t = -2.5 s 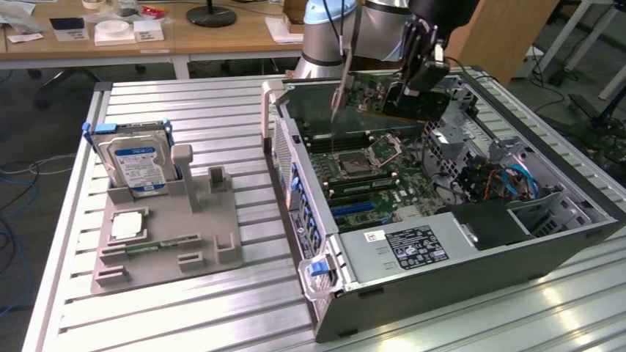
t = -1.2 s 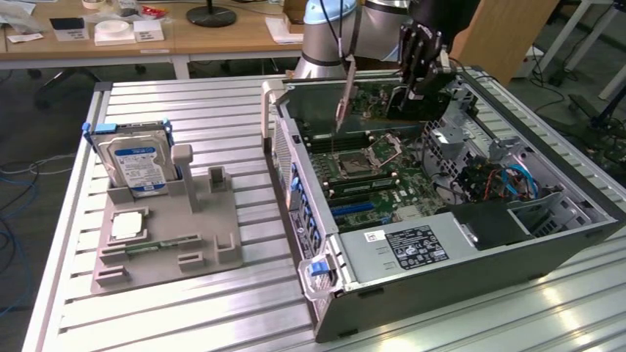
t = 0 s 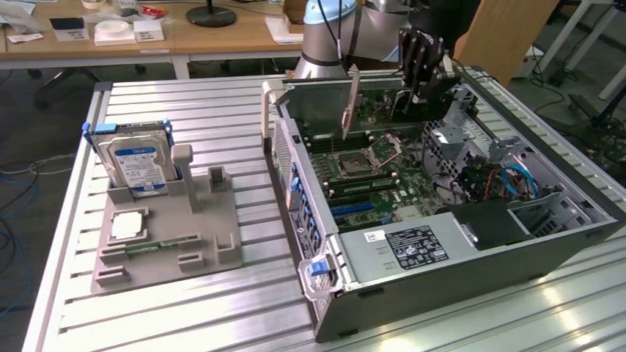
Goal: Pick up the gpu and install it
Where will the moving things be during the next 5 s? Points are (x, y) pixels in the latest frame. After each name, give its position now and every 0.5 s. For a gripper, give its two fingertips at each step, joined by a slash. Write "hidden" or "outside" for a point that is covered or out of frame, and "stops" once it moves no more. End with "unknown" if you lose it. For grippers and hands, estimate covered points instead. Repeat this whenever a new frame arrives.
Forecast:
graphics card with metal bracket: (397, 106) (396, 108) (394, 110) (393, 111) (393, 111) (393, 111) (393, 111) (390, 116) (385, 122) (384, 126) (382, 130)
gripper: (404, 107)/(408, 114) (402, 110)/(406, 118) (400, 113)/(404, 120) (399, 113)/(404, 121) (399, 113)/(404, 121) (399, 114)/(403, 121) (399, 114)/(403, 121) (395, 116)/(399, 123) (390, 121)/(395, 129) (388, 126)/(392, 133) (388, 131)/(392, 138)

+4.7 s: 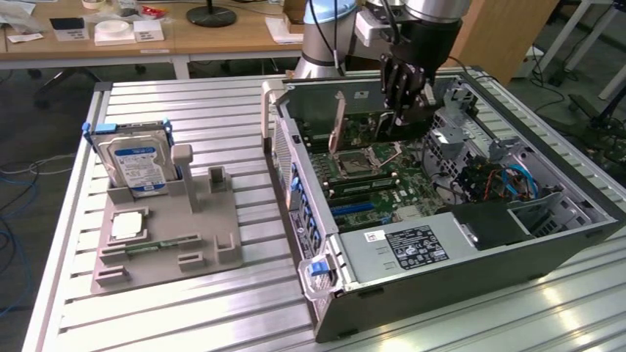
graphics card with metal bracket: (383, 128) (382, 132) (380, 135) (378, 138) (378, 142) (375, 146) (373, 149) (372, 153) (371, 157) (371, 161) (370, 165)
gripper: (387, 127)/(392, 135) (387, 132)/(392, 140) (384, 135)/(388, 143) (384, 138)/(388, 146) (383, 141)/(388, 149) (381, 146)/(386, 153) (378, 149)/(382, 157) (378, 153)/(382, 160) (376, 156)/(381, 164) (377, 161)/(382, 169) (374, 165)/(378, 173)

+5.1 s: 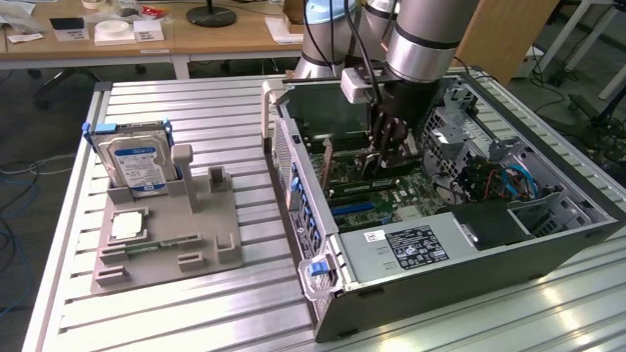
graphics card with metal bracket: (370, 166) (368, 173) (365, 177) (362, 181) (360, 184) (358, 188) (356, 191) stops
gripper: (374, 166)/(378, 174) (373, 171)/(377, 180) (370, 175)/(374, 183) (368, 179)/(372, 187) (365, 183)/(369, 191) (362, 186)/(366, 195) (361, 190)/(365, 198) stops

